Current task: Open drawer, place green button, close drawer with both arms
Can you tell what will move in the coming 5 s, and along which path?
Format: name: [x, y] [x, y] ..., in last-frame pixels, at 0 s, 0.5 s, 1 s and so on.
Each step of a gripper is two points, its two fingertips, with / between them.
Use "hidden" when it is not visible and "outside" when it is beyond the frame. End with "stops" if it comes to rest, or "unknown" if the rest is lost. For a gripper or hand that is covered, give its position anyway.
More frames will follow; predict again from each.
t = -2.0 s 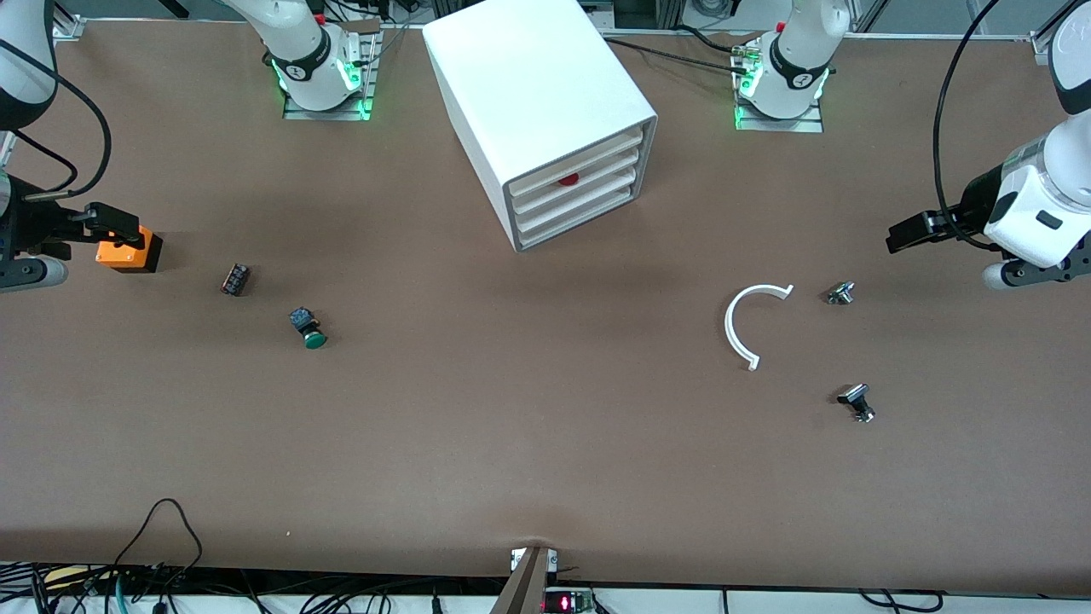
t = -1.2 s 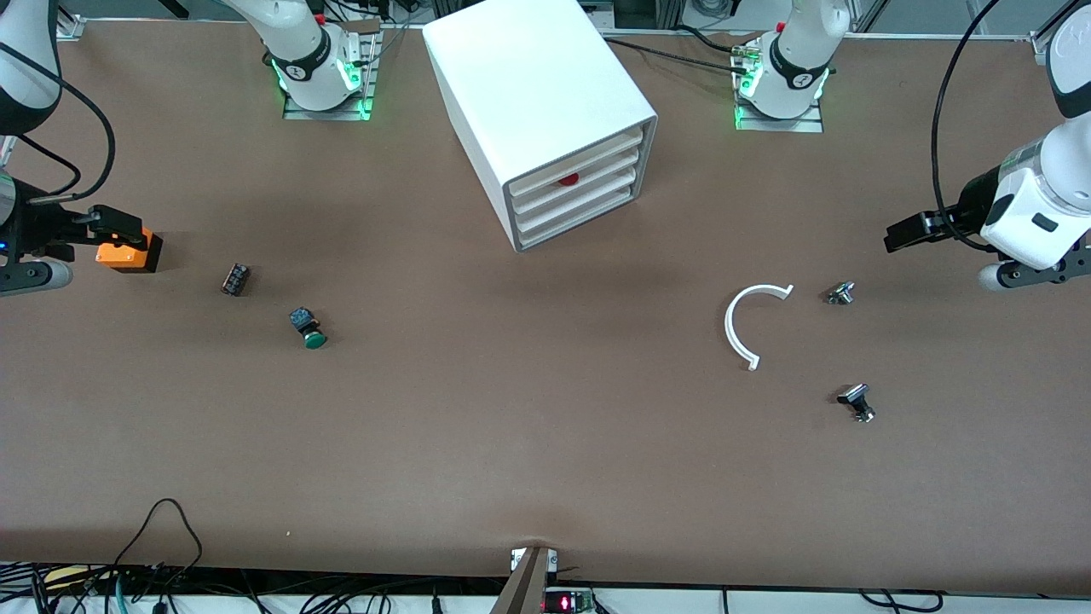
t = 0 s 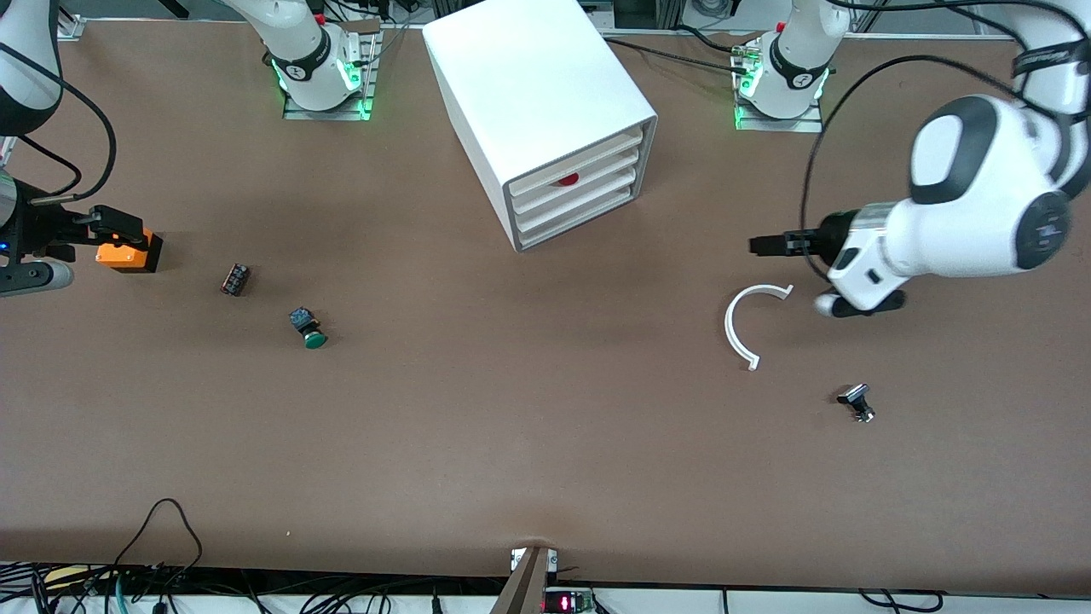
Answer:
white drawer: [552, 157] [552, 157] [552, 157] [552, 157] [552, 157] [552, 157] [552, 157] [552, 157] [552, 157] [554, 160] [566, 181]
robot's left gripper: [752, 245]/[798, 241] [662, 246]/[702, 246] [643, 233]/[673, 244] [606, 211]/[626, 230] [582, 196]/[597, 212] [579, 197]/[590, 212] [581, 187]/[588, 203] [591, 188]/[596, 202] [591, 193]/[592, 197] [592, 196]/[592, 200] [610, 227]/[611, 231]
robot's right gripper: [76, 255]/[143, 245] [78, 255]/[144, 246] [79, 256]/[145, 246] [80, 257]/[146, 247] [82, 257]/[148, 248] [82, 257]/[148, 248] [82, 257]/[148, 248] [82, 257]/[148, 248] [91, 259]/[155, 249] [101, 261]/[162, 250] [101, 262]/[163, 251]

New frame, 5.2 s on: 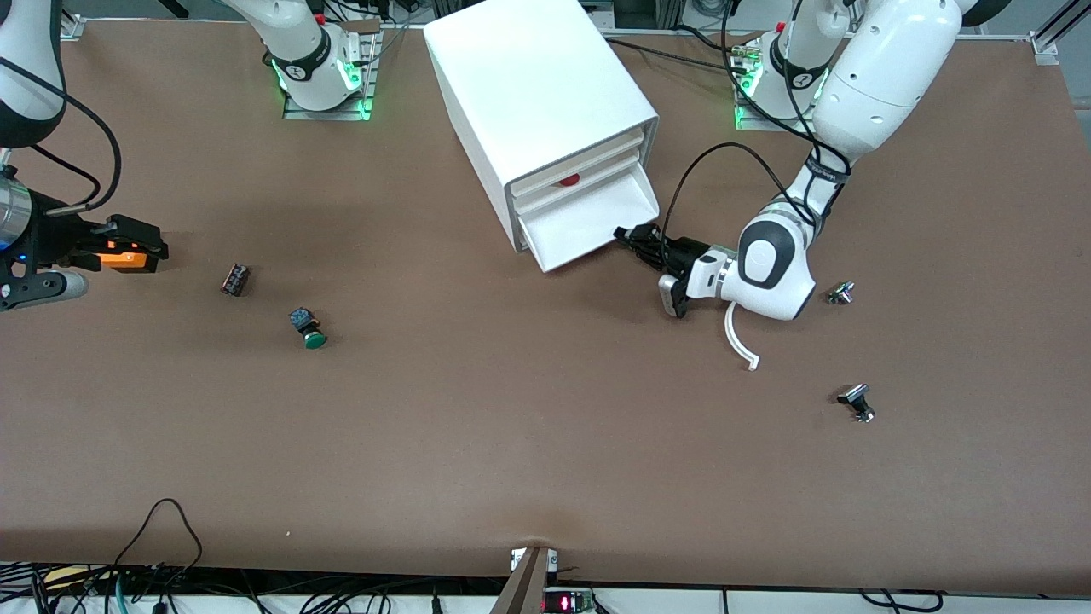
white drawer: [571, 189] [582, 207] [592, 224] [597, 233] [600, 242] stops
robot's left gripper: [614, 233]/[615, 237] [631, 258]/[632, 261] [635, 267]/[637, 270] [639, 277]/[641, 281] [647, 290]/[657, 302] [692, 304]/[717, 329] [780, 310]/[813, 340] [862, 290]/[907, 319] [938, 262]/[996, 280] [936, 219]/[998, 224] [921, 211]/[986, 211]
robot's right gripper: [101, 264]/[163, 253] [111, 281]/[172, 262] [165, 309]/[219, 281] [213, 333]/[258, 299] [250, 339]/[290, 309] [273, 343]/[312, 314] [288, 335]/[324, 308] [300, 330]/[318, 315] [299, 334]/[314, 320] [280, 347]/[297, 331] [277, 330]/[297, 314]

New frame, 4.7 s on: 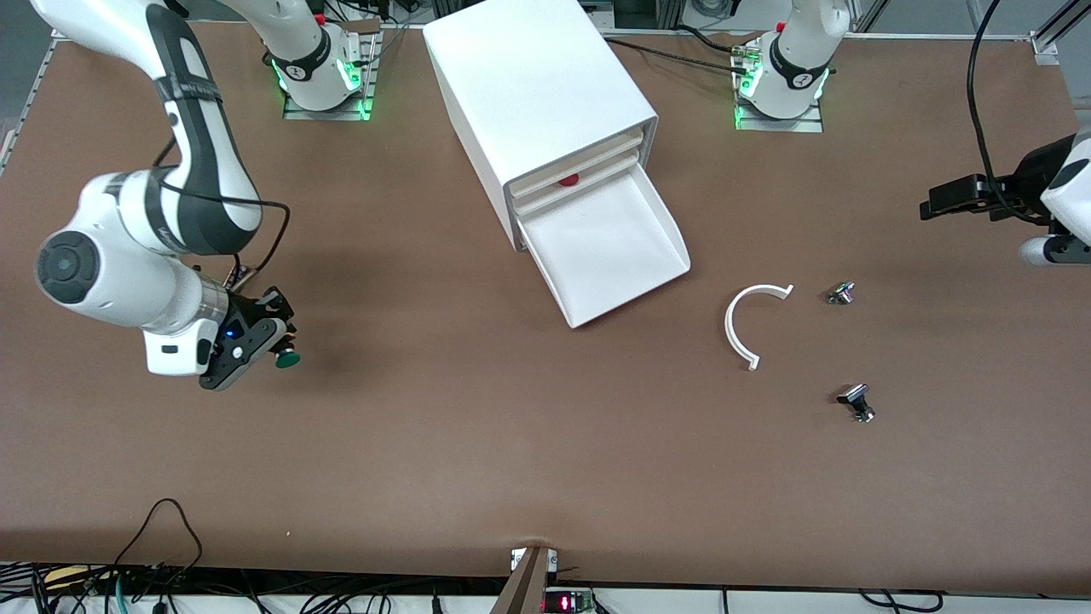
green push button: [281, 345] [329, 315] [414, 279] [514, 266] [571, 265] [596, 268] [606, 267] stops
robot's left gripper: [923, 213]/[986, 214] [923, 210]/[988, 210] [924, 211]/[990, 211] [925, 212]/[990, 211] [926, 212]/[991, 212] [927, 214]/[993, 213] [928, 216]/[994, 215] [926, 222]/[991, 221] [899, 217]/[965, 218] [907, 217]/[972, 216] [910, 217]/[975, 216]
robot's right gripper: [271, 345]/[289, 328] [307, 310]/[330, 296] [399, 272]/[424, 260] [511, 251]/[537, 243] [553, 261]/[576, 253] [582, 261]/[602, 254] [598, 262]/[618, 256] [595, 263]/[624, 254] [528, 278]/[578, 263] [402, 300]/[457, 276] [284, 299]/[342, 271]

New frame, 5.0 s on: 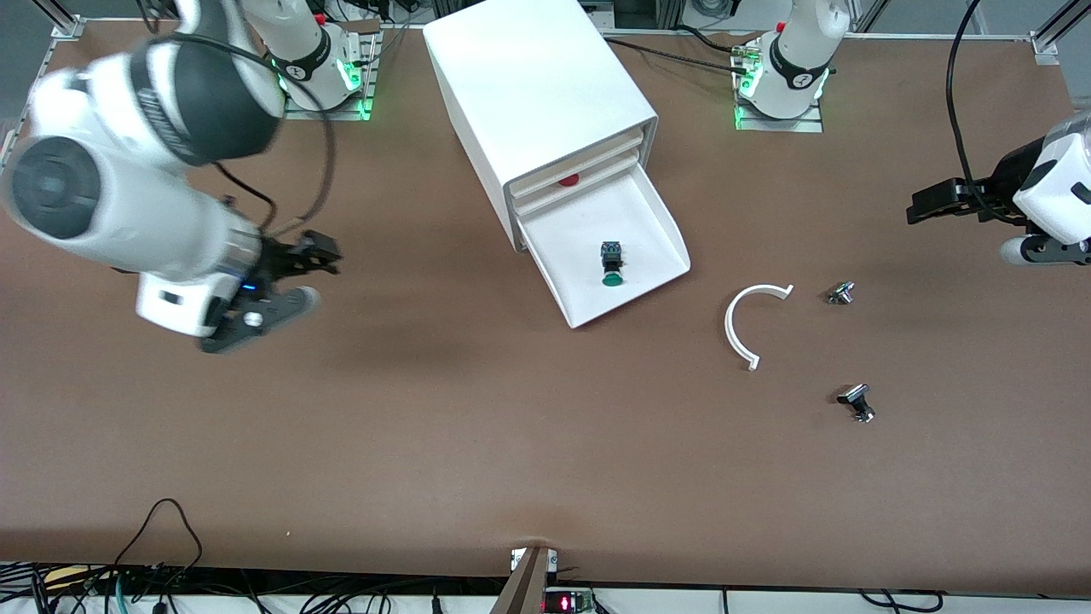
white drawer: [600, 242] [600, 242] [600, 242] [600, 242] [600, 242] [600, 242] [600, 242] [600, 242] [600, 242] [591, 226] [571, 191]
robot's left gripper: [910, 217]/[975, 216] [910, 217]/[975, 216] [896, 222]/[958, 229] [844, 258]/[904, 253] [767, 296]/[820, 279] [705, 329]/[750, 307] [670, 337]/[711, 313] [633, 327]/[671, 304] [626, 322]/[664, 300] [603, 304]/[641, 282] [582, 268]/[620, 247]
robot's right gripper: [277, 297]/[334, 269] [162, 249]/[221, 225] [115, 225]/[177, 206] [106, 228]/[169, 211] [115, 238]/[177, 222] [119, 242]/[180, 226] [121, 244]/[182, 228] stops

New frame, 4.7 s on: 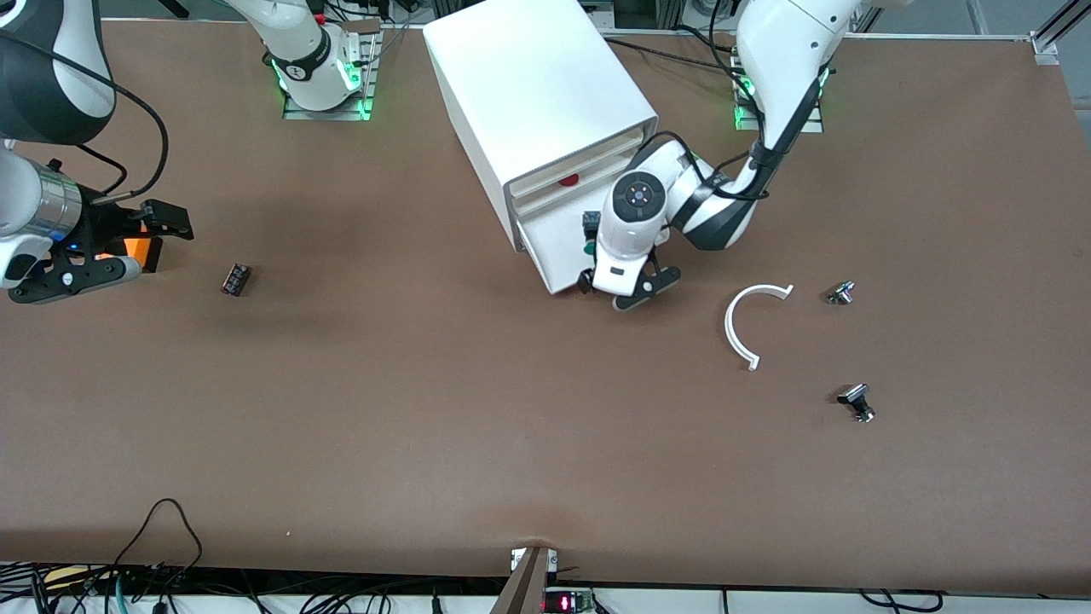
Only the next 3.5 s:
white drawer: [581, 210] [561, 172] [552, 157] stops
robot's left gripper: [592, 286]/[629, 266] [572, 254]/[608, 232] [557, 235]/[593, 213] [555, 234]/[591, 211] [591, 269]/[629, 247] [680, 294]/[727, 277] [792, 273]/[850, 256] [891, 238]/[952, 222]

